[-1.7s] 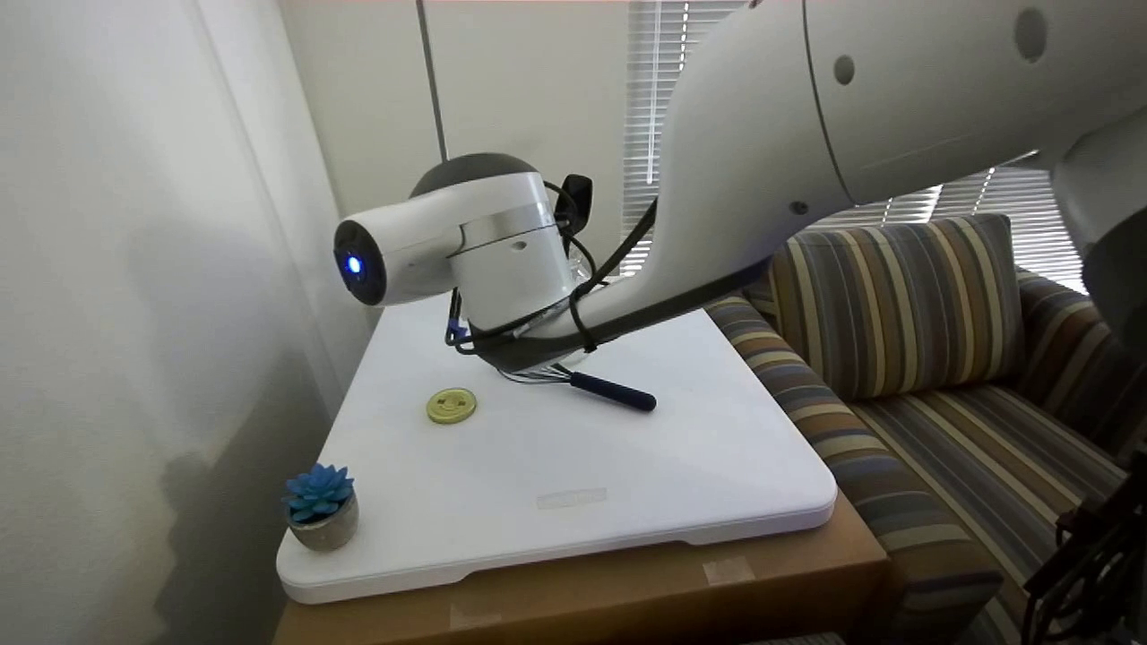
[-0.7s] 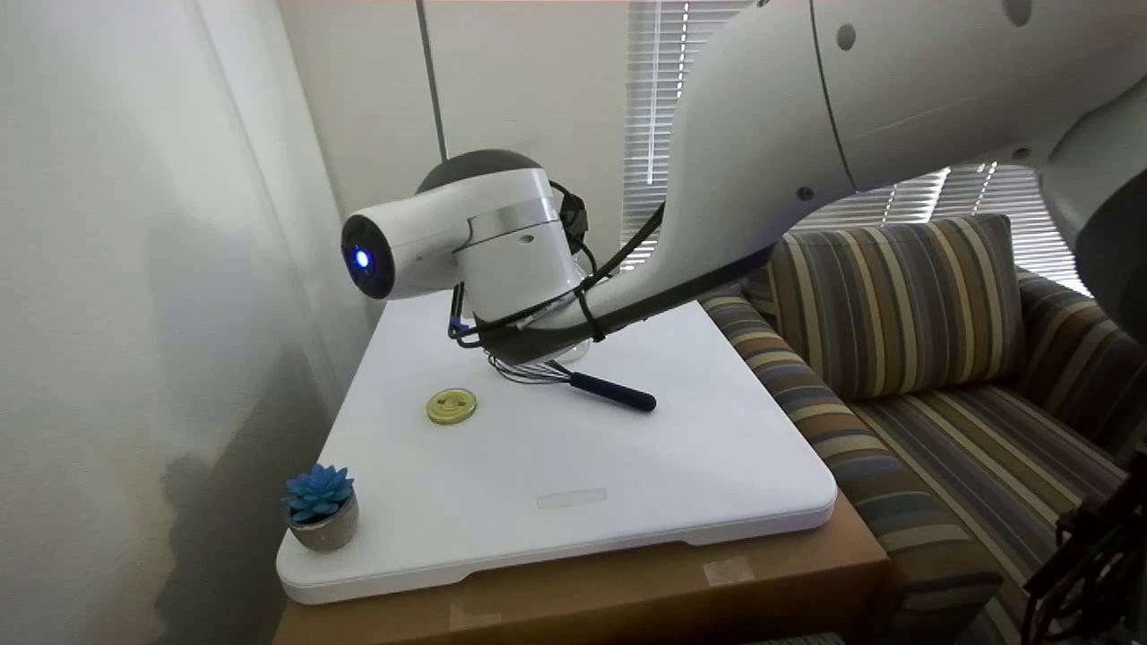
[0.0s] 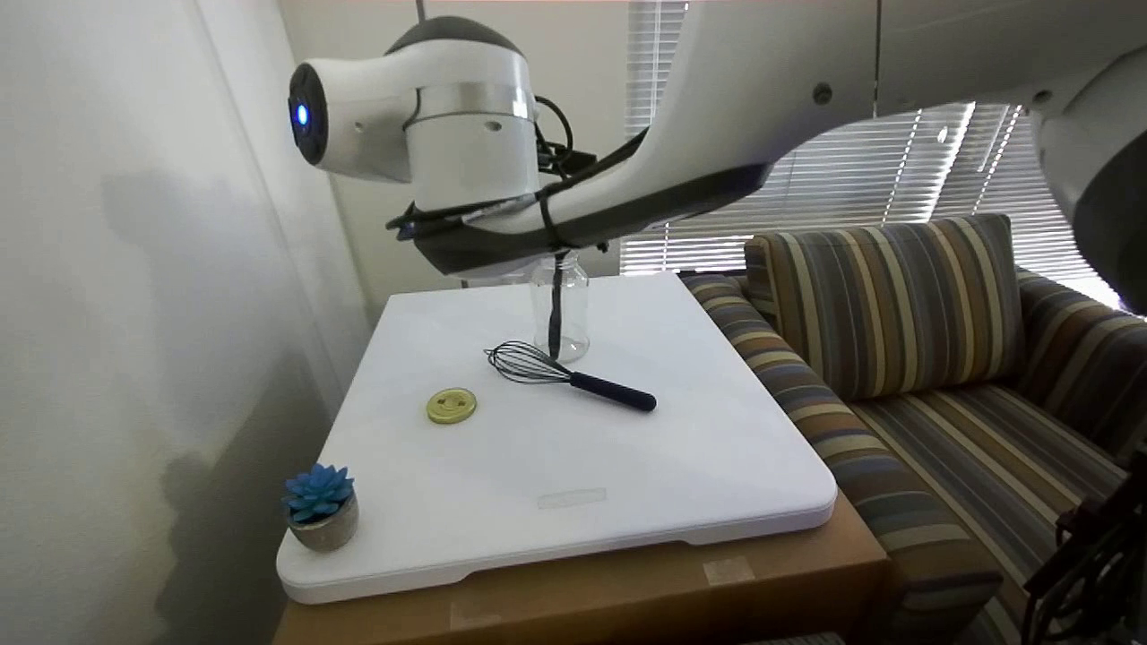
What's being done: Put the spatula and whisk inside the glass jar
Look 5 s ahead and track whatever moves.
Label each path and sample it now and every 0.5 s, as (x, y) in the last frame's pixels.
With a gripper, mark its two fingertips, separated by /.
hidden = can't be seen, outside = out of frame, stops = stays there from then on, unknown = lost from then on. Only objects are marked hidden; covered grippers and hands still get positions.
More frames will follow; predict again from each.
gripper: (588, 164)/(535, 155) (626, 175)/(582, 153) (639, 214)/(609, 181) (630, 254)/(618, 213) (617, 263)/(603, 219) (584, 284)/(570, 239) (577, 311)/(561, 266) (573, 310)/(558, 265) (535, 304)/(523, 259) (528, 310)/(514, 267) (522, 319)/(505, 281)

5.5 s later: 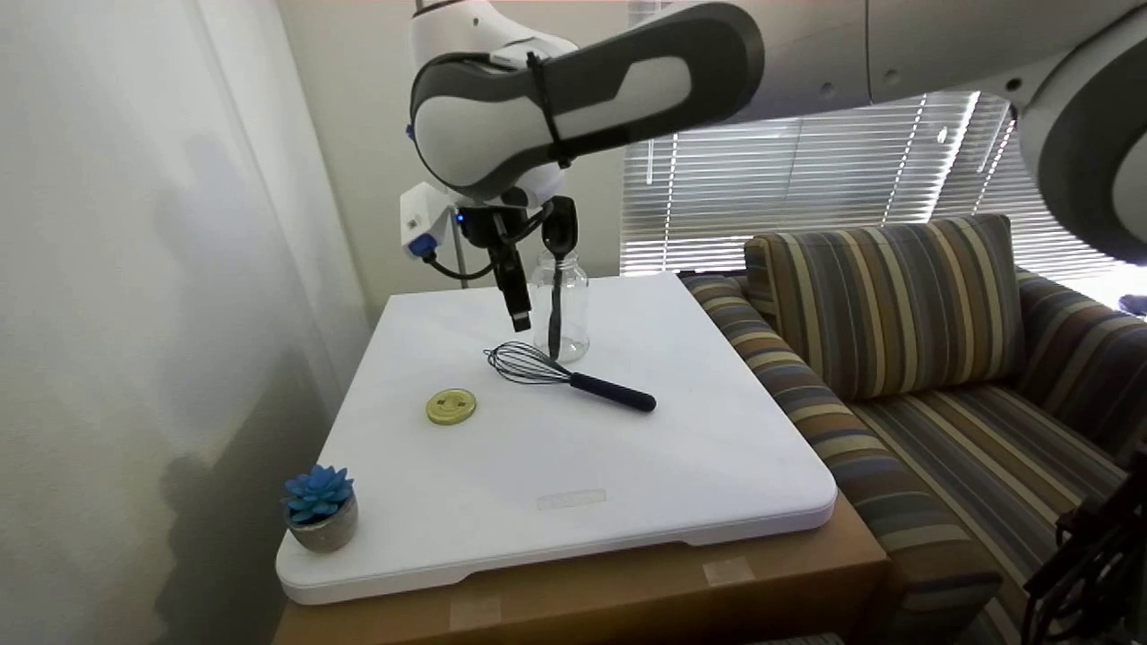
gripper: (524, 326)/(510, 291) (492, 366)/(483, 324) (505, 382)/(500, 334) (531, 352)/(528, 306) (489, 370)/(485, 325) (486, 373)/(477, 327) (494, 362)/(483, 317) (512, 354)/(500, 314) (511, 359)/(498, 321) (515, 373)/(501, 334) (513, 377)/(504, 350)

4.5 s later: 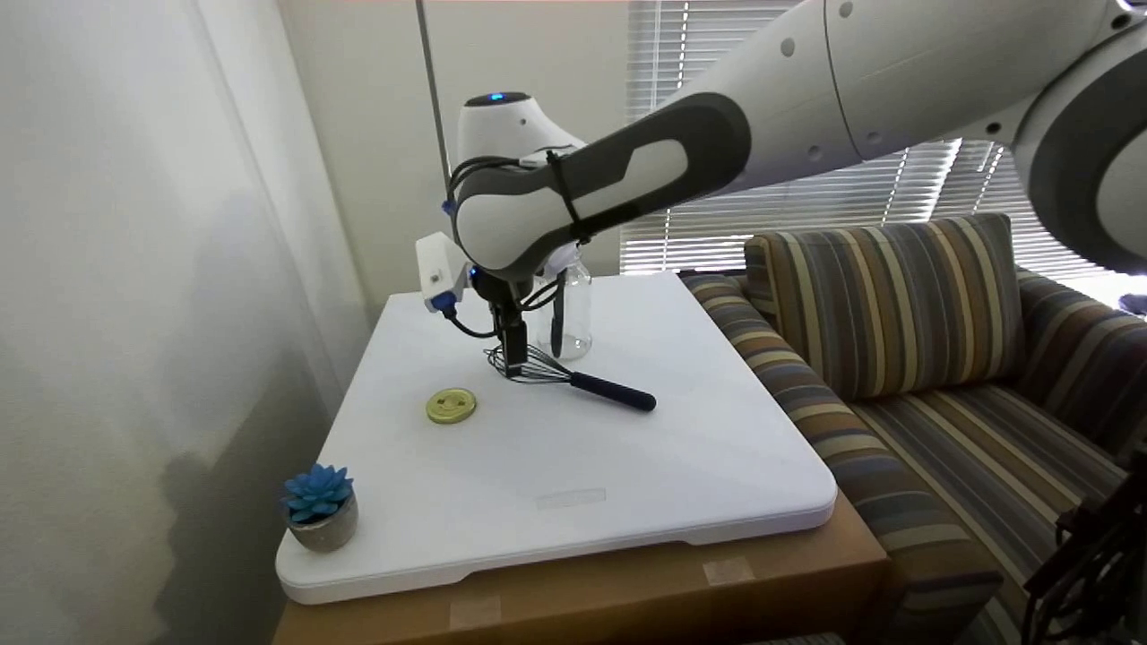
black wire whisk: (572, 378) (571, 378) (564, 372) (549, 358) (547, 358) (532, 332) (500, 294) (450, 241) (423, 214) (416, 226) (397, 243)
gripper: (515, 374)/(501, 335) (513, 377)/(504, 351) (508, 370)/(506, 364) (497, 364)/(496, 363) (496, 362)/(495, 360) (473, 323)/(473, 322) (442, 277)/(442, 276) (397, 219)/(398, 219) (374, 174)/(374, 173) (367, 193)/(368, 192) (351, 200)/(352, 200)

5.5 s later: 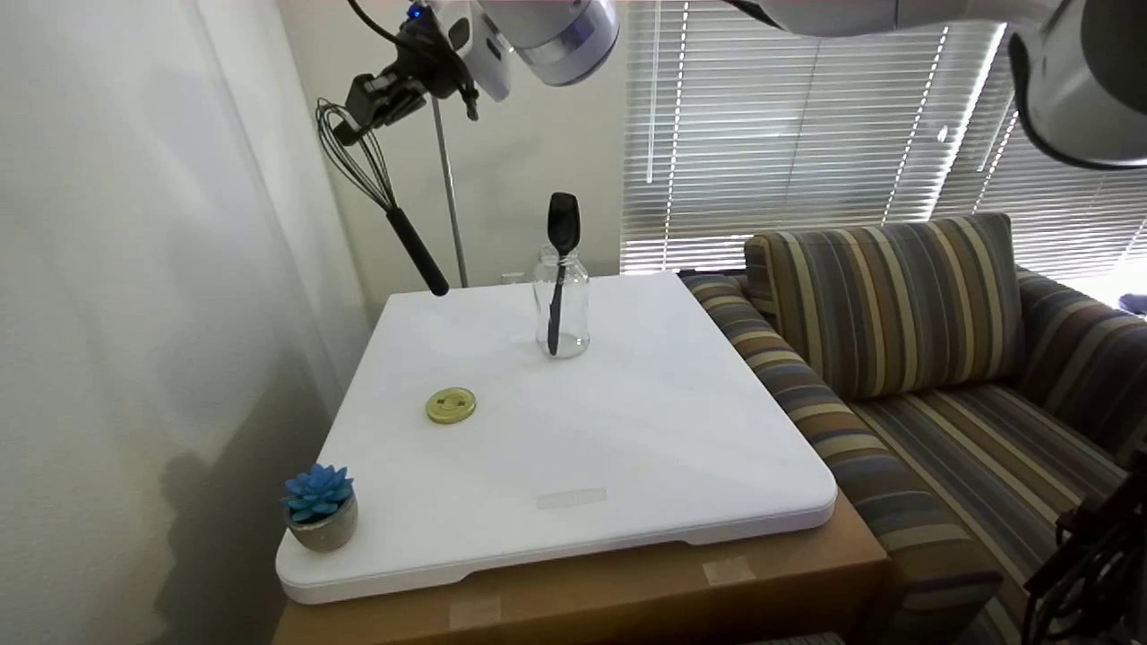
black wire whisk: (382, 197) (400, 141) (418, 84) (472, 99) (477, 82) (481, 83) (476, 96) (472, 100) (476, 106) (489, 114) (479, 117)
gripper: (346, 143)/(347, 142) (357, 62)/(358, 62) (387, 26)/(389, 25) (446, 50)/(448, 49) (452, 25)/(454, 25) (459, 30)/(461, 30) (451, 36)/(453, 36) (446, 51)/(447, 51) (449, 44)/(451, 44) (469, 68)/(470, 67) (448, 59)/(450, 59)

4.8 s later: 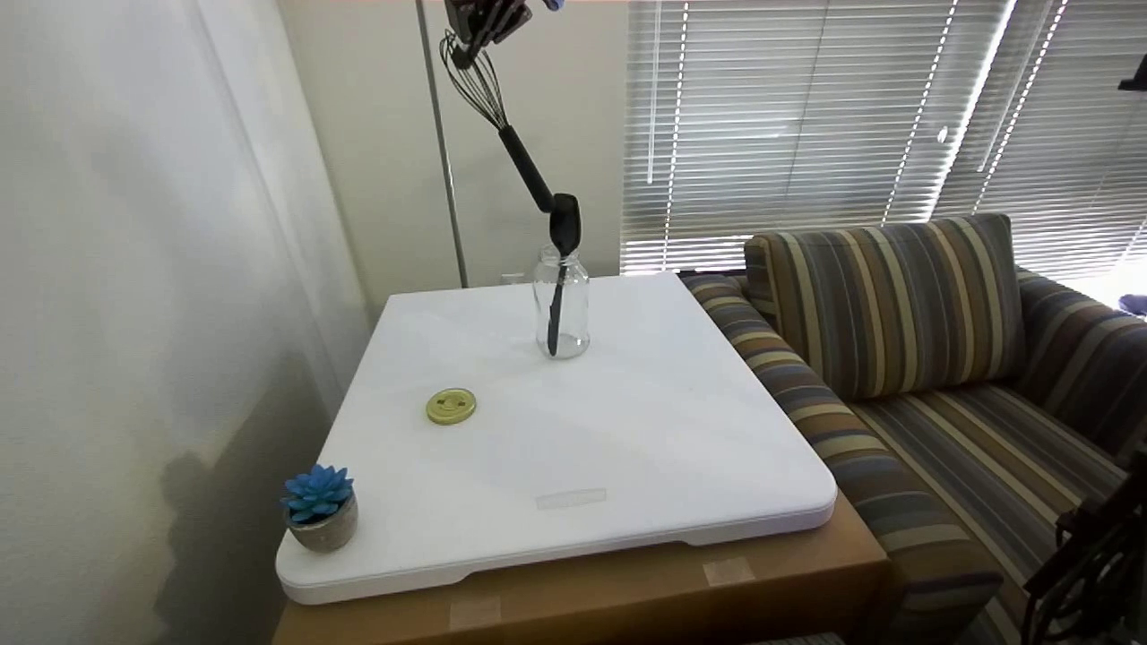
black wire whisk: (496, 118) (456, 115) (466, 123) (481, 119) (490, 123) (500, 130) (505, 152) (488, 177) (475, 169) (473, 130) (489, 120)
gripper: (460, 64)/(462, 64) (421, 47)/(423, 47) (433, 57)/(435, 57) (449, 55)/(450, 55) (464, 64)/(466, 64) (469, 70)/(471, 69) (477, 80)/(478, 79) (455, 124)/(457, 124) (445, 111)/(447, 111) (444, 68)/(446, 67) (459, 59)/(461, 58)

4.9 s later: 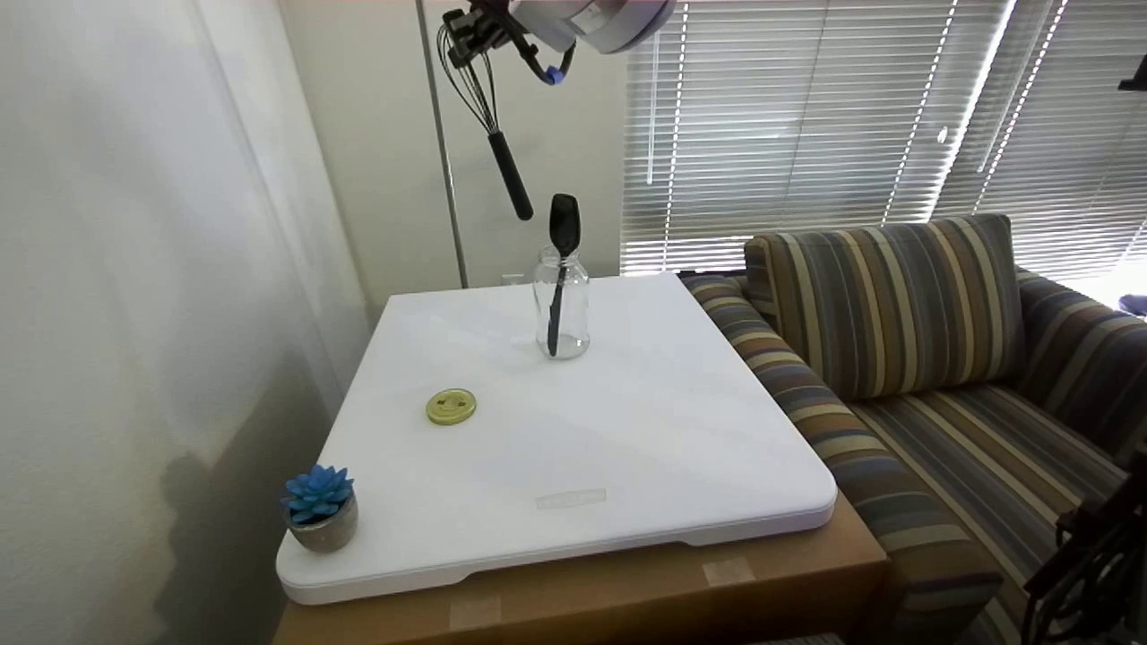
black wire whisk: (486, 120) (513, 123) (511, 129) (509, 131) (509, 131) (506, 133) (503, 135) (498, 136) stops
gripper: (457, 59)/(459, 59) (482, 62)/(484, 61) (480, 67)/(482, 66) (477, 65)/(479, 65) (477, 68)/(479, 67) (476, 68)/(478, 67) (469, 71)/(471, 70) (465, 72)/(467, 71) (466, 63)/(468, 63) stops

